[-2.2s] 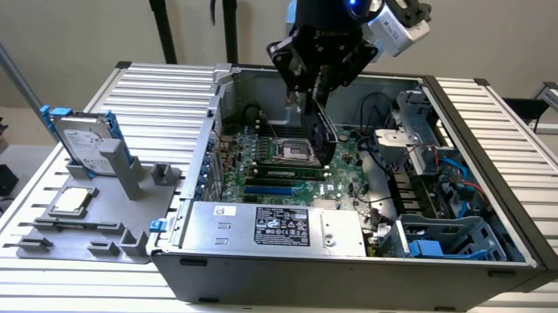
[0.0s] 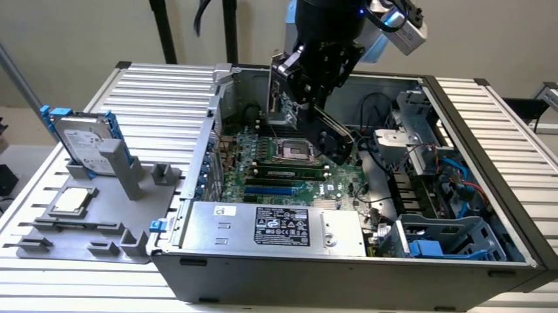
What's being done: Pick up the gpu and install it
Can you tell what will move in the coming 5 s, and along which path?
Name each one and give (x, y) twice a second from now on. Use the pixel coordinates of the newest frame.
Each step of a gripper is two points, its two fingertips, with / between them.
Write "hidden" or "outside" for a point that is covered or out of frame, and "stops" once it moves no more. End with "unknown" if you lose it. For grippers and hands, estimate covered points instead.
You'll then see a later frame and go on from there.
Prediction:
black graphics card: (310, 125) (310, 126) (309, 127) (308, 128) (307, 129) (306, 131) (305, 133) (304, 135) (301, 138) (299, 140) (293, 143)
robot gripper: (305, 116)/(315, 111) (304, 116)/(313, 112) (304, 118)/(312, 113) (303, 119)/(311, 114) (303, 121)/(310, 115) (303, 123)/(309, 117) (303, 126)/(308, 120) (303, 129)/(307, 122) (303, 132)/(306, 126) (303, 135)/(305, 129) (296, 139)/(297, 133)

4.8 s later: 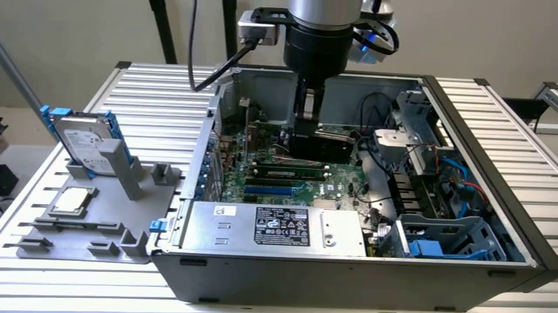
black graphics card: (298, 142) (287, 145) (280, 149) (275, 154) (273, 159) (272, 163) (270, 165) (269, 167) stops
robot gripper: (303, 136)/(304, 130) (288, 141)/(290, 134) (280, 145)/(282, 139) (274, 150)/(276, 143) (273, 154)/(274, 148) (272, 159)/(273, 153) (271, 163)/(272, 157) (270, 166)/(271, 160) stops

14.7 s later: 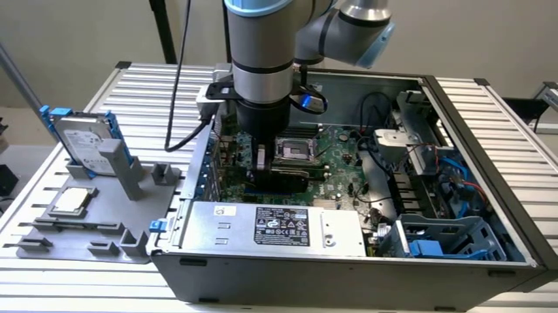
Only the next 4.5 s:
robot gripper: (262, 177)/(262, 171) (262, 177)/(262, 171) (261, 177)/(262, 171) (261, 177)/(262, 171) (261, 178)/(262, 172) (261, 178)/(262, 172) (261, 179)/(262, 172) (261, 178)/(262, 171) (260, 175)/(262, 163) (260, 165)/(262, 153)

